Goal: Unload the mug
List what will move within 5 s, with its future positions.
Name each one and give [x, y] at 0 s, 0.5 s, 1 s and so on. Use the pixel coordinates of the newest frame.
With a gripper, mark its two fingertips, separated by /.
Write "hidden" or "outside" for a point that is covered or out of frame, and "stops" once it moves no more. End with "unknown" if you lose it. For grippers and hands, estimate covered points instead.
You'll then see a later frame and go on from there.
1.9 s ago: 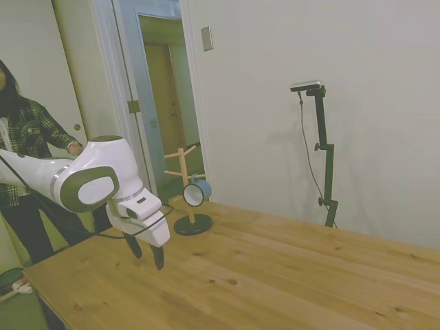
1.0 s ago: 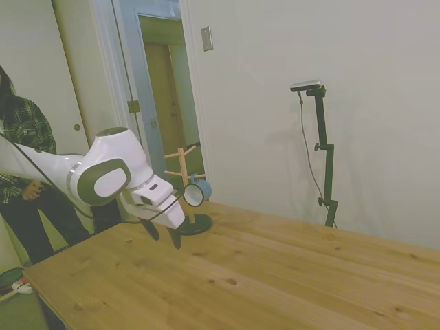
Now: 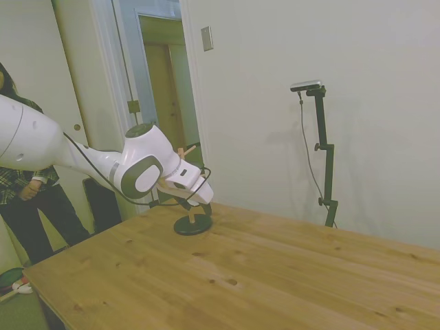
blue enamel mug: [197, 192] [197, 192] [197, 192] [197, 192] [197, 192] [197, 191] [196, 189] [196, 188] [197, 187] [198, 185] [204, 184]
gripper: [209, 215]/[190, 209] [215, 209]/[196, 204] [215, 202]/[196, 199] [218, 199]/[200, 197] [218, 198]/[201, 195] [213, 196]/[202, 194] [207, 193]/[205, 193] [206, 191]/[206, 191] [209, 188]/[209, 188] [208, 187]/[208, 187] [214, 185]/[214, 185]

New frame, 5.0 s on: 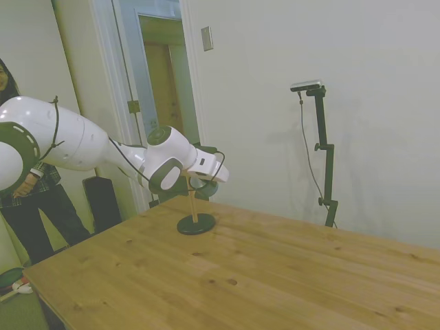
blue enamel mug: [204, 184] [219, 184] [234, 191] [230, 209] [225, 228] [224, 245] [229, 257] [224, 262] [223, 266] stops
gripper: [214, 185]/[214, 185] [229, 184]/[229, 184] [250, 193]/[250, 193] [245, 222]/[245, 222] [241, 234]/[241, 234] [237, 251]/[237, 251] [242, 262]/[242, 262] [236, 266]/[236, 266] [235, 271]/[235, 271] [233, 276]/[233, 276] [233, 277]/[233, 276]

